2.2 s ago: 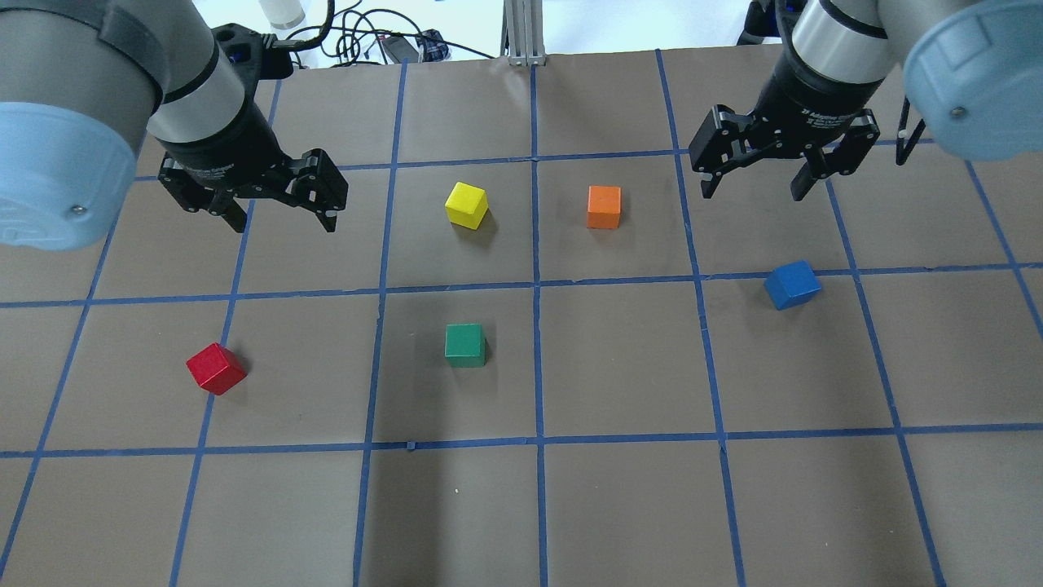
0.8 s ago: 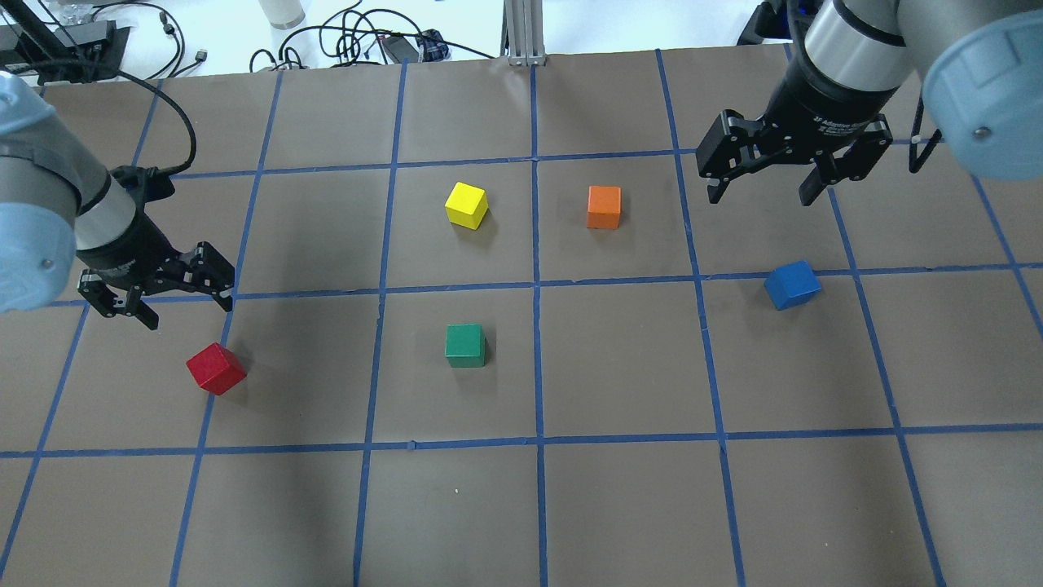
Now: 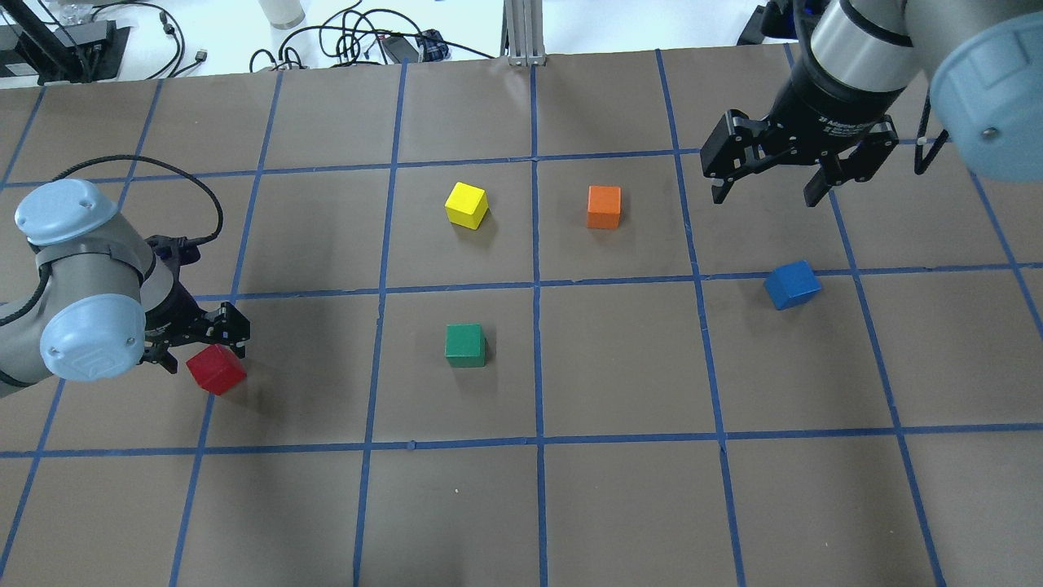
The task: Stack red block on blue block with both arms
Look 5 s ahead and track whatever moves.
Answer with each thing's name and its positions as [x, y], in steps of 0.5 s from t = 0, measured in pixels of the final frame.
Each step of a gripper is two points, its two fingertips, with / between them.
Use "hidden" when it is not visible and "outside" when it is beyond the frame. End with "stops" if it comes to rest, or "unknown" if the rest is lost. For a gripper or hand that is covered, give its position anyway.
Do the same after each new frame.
red block: [215, 369] [215, 367] [220, 356] [256, 326] [380, 280] [495, 273] [541, 279] [538, 276] [537, 272] stops
robot's left gripper: [178, 367]/[240, 353] [184, 379]/[243, 365] [209, 376]/[243, 367] [239, 344]/[274, 339] [364, 286]/[399, 289] [498, 281]/[535, 284] [524, 290]/[559, 294] [520, 282]/[552, 288] [491, 247]/[548, 254] [373, 133]/[443, 132] [248, 90]/[333, 96]
robot's right gripper: [719, 196]/[803, 200] [719, 197]/[803, 201] [719, 197]/[804, 201] [721, 195]/[806, 198] [728, 190]/[812, 194] [739, 192]/[823, 197] [742, 201]/[826, 207] [752, 217]/[835, 222] [765, 222]/[849, 226] [735, 189]/[814, 194] [632, 184]/[699, 202]

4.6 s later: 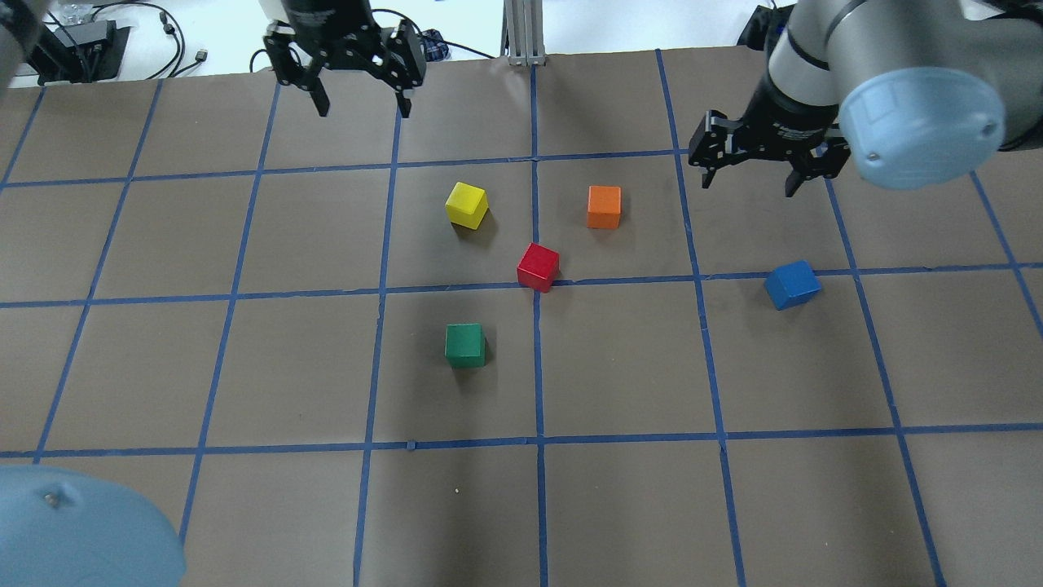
red block: [538, 267] [538, 267] [538, 267] [538, 267] [537, 268] [545, 264] [590, 240] [709, 222] [786, 238] [819, 252] [814, 257]
robot's left gripper: [329, 112]/[404, 113] [232, 92]/[319, 101] [245, 185]/[333, 186] [217, 230]/[312, 233] [229, 221]/[320, 223] [230, 209]/[318, 210] [229, 216]/[314, 211] [250, 217]/[333, 209] [257, 200]/[339, 193] [262, 192]/[344, 185] [262, 189]/[343, 186]
robot's right gripper: [709, 183]/[784, 191] [609, 187]/[673, 208] [552, 217]/[608, 240] [517, 234]/[569, 257] [514, 256]/[565, 276] [525, 269]/[558, 282] [572, 242]/[606, 253] [689, 227]/[730, 232] [785, 245]/[826, 243] [806, 261]/[843, 255] [794, 265]/[829, 259]

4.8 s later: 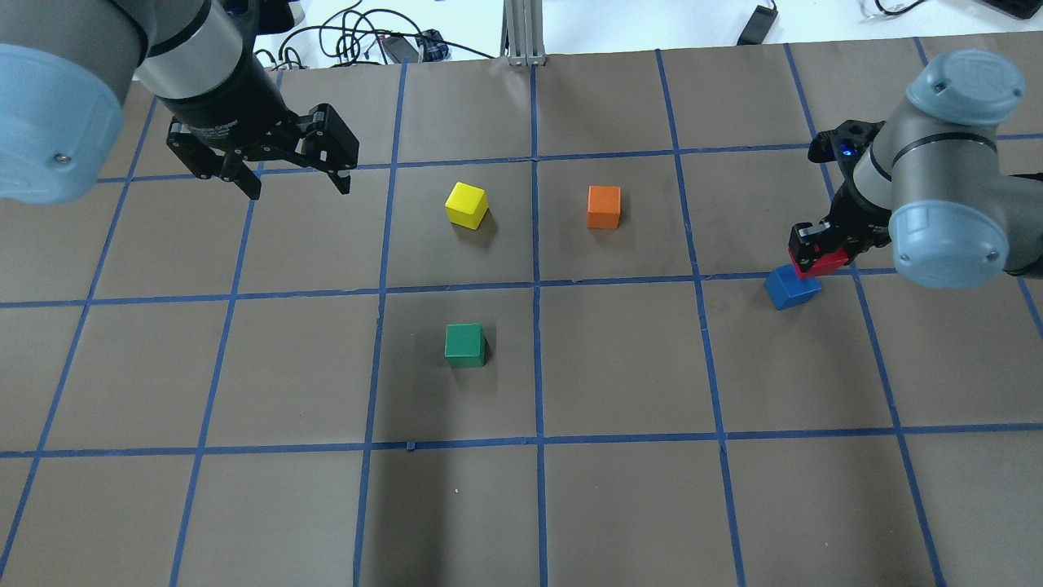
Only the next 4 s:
robot's right gripper: [803, 265]/[840, 259] [785, 264]/[820, 259] [787, 266]/[822, 261] [790, 270]/[825, 265] [782, 273]/[837, 265] [804, 254]/[870, 247] [821, 225]/[904, 227] [748, 230]/[833, 236] [709, 239]/[796, 247]

